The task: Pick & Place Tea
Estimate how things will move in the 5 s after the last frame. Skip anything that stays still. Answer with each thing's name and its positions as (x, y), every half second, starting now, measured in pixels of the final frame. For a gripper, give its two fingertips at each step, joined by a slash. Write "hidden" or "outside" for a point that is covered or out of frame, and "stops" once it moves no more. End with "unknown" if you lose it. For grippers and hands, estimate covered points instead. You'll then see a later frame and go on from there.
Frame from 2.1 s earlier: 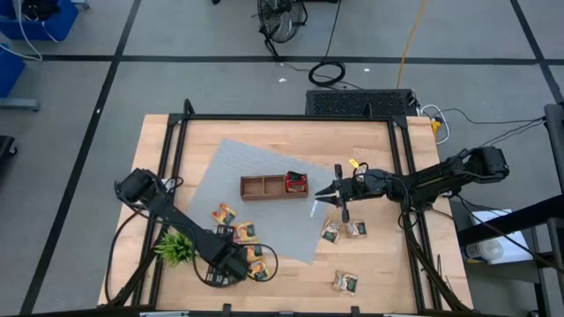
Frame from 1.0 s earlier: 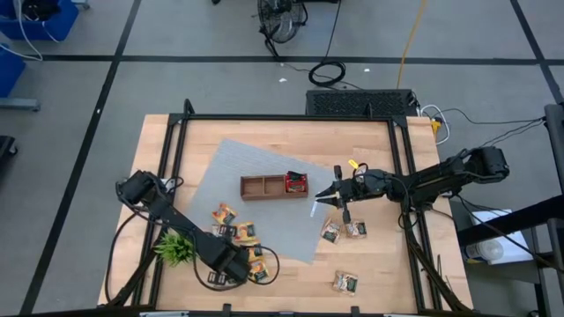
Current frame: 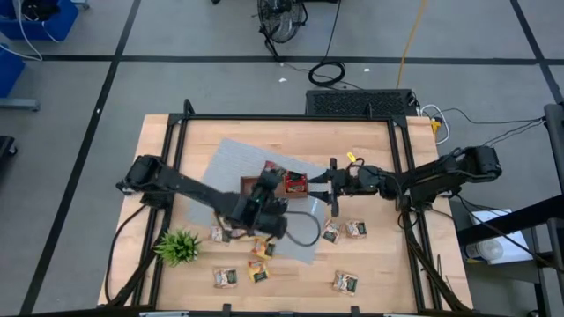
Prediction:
red tea bag: (272, 169) (281, 164) (284, 161) (283, 161) (282, 162) (283, 168) (286, 175) (290, 181) stops
robot's left gripper: (276, 169)/(276, 169) (286, 165)/(286, 165) (287, 161)/(287, 161) (286, 161)/(286, 161) (286, 161)/(286, 161) (284, 157)/(285, 166) (279, 175)/(284, 201) (269, 189)/(265, 218) (249, 180)/(245, 208) stops
robot's right gripper: (306, 191)/(306, 181) (297, 172)/(298, 161) (286, 175)/(285, 164) (287, 168)/(287, 160) (287, 164)/(287, 164) (286, 166)/(286, 166) (288, 166)/(288, 166) (296, 189)/(296, 189) (299, 190)/(299, 190) (303, 186)/(303, 186) (301, 184)/(301, 184)

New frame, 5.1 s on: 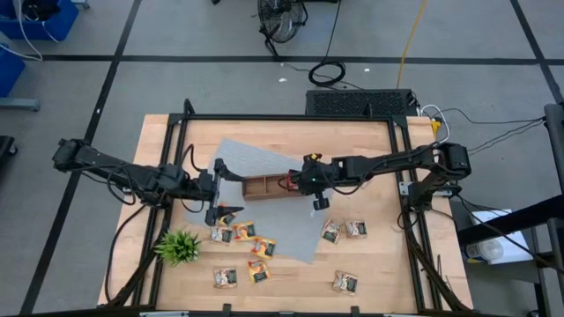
robot's right gripper: (302, 184)/(302, 184) (302, 184)/(302, 183) (298, 186)/(297, 178) (291, 185)/(291, 177) (304, 183)/(303, 174) (304, 187)/(303, 179) (302, 187)/(302, 186) (306, 182)/(306, 182) (308, 183)/(307, 183) (305, 188)/(305, 188) (296, 188)/(296, 187)

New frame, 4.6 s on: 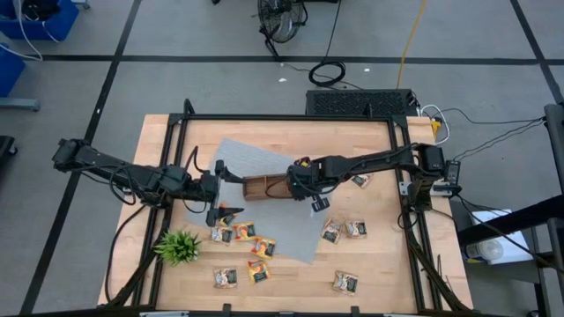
robot's right gripper: (304, 188)/(304, 188) (296, 189)/(295, 187) (295, 182)/(292, 172) (294, 192)/(293, 190) (292, 187)/(292, 187) (291, 190)/(291, 190) (288, 197)/(288, 197) (310, 196)/(310, 196) (336, 197)/(337, 184) (352, 175)/(359, 163) (366, 178)/(375, 170)

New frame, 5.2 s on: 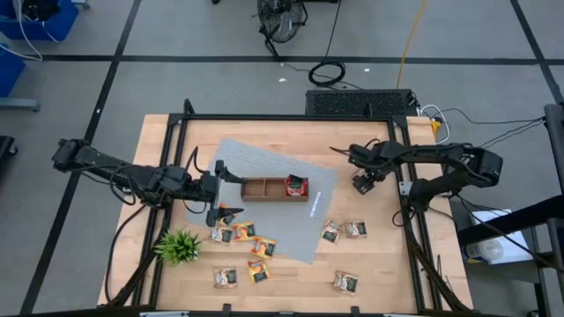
beige tea bag: (362, 178) hidden hidden hidden hidden (362, 178) (362, 178) (362, 178) (362, 178) hidden (299, 192)
robot's left gripper: (249, 183)/(245, 209) (249, 183)/(245, 209) (249, 182)/(245, 209) (249, 182)/(245, 209) (249, 183)/(245, 209) (249, 182)/(245, 209) (249, 183)/(245, 209) (249, 183)/(245, 209) (249, 182)/(245, 209) (249, 181)/(245, 208) (251, 170)/(253, 196)
robot's right gripper: (368, 185)/(377, 177) (340, 189)/(346, 181) (346, 178)/(348, 165) (351, 180)/(353, 170) (356, 179)/(356, 179) (353, 174)/(354, 170) (365, 181)/(369, 167) (367, 183)/(368, 178) (356, 172)/(357, 171) (313, 185)/(314, 184) (294, 195)/(294, 194)

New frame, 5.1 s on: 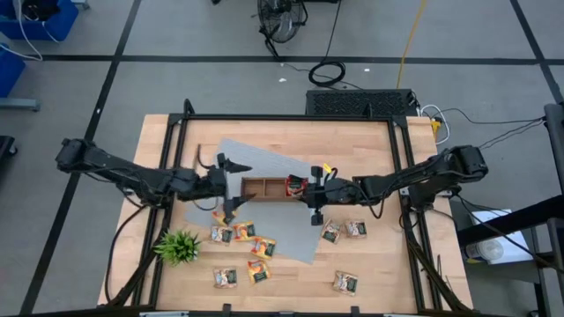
beige tea bag: (297, 191) (293, 191) (293, 191) (293, 191) (293, 191) (285, 188) (275, 185) (271, 183) (271, 184) (271, 183) (272, 179)
robot's left gripper: (254, 167)/(259, 192) (278, 170)/(283, 195) (291, 184)/(293, 209) (292, 182)/(295, 205) (294, 192)/(294, 195) (289, 195)/(289, 195) (272, 184)/(272, 184) (274, 180)/(274, 180) (274, 186)/(274, 186) (274, 185)/(274, 185) (273, 177)/(273, 177)
robot's right gripper: (293, 196)/(293, 194) (290, 195)/(290, 194) (289, 195)/(290, 194) (289, 195)/(289, 194) (289, 195)/(289, 194) (290, 199)/(291, 191) (302, 200)/(303, 184) (311, 195)/(312, 180) stops

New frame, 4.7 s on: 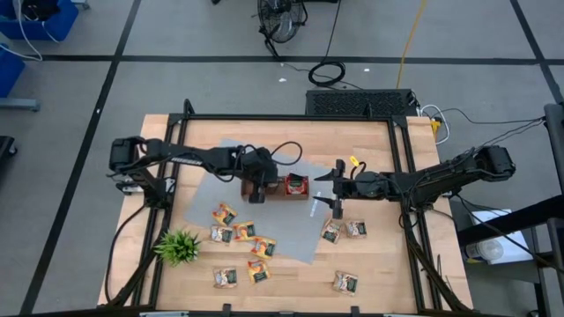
beige tea bag: (356, 229) (356, 229) (356, 229) (356, 229) (356, 229) (356, 229) (356, 229) hidden hidden hidden (337, 206)
robot's left gripper: (274, 181)/(274, 181) (271, 170)/(272, 171) (273, 173)/(273, 174) (273, 176)/(273, 178) (274, 171)/(274, 174) (267, 158)/(271, 173) (268, 162)/(271, 180) (271, 164)/(274, 183) stops
robot's right gripper: (312, 195)/(313, 180) (311, 195)/(313, 180) (311, 195)/(313, 180) (311, 195)/(313, 180) (311, 195)/(313, 180) (321, 210)/(321, 196) (352, 231)/(353, 217) (356, 234)/(356, 220) (358, 236)/(357, 227) (356, 223)/(356, 223) (338, 197)/(338, 197)

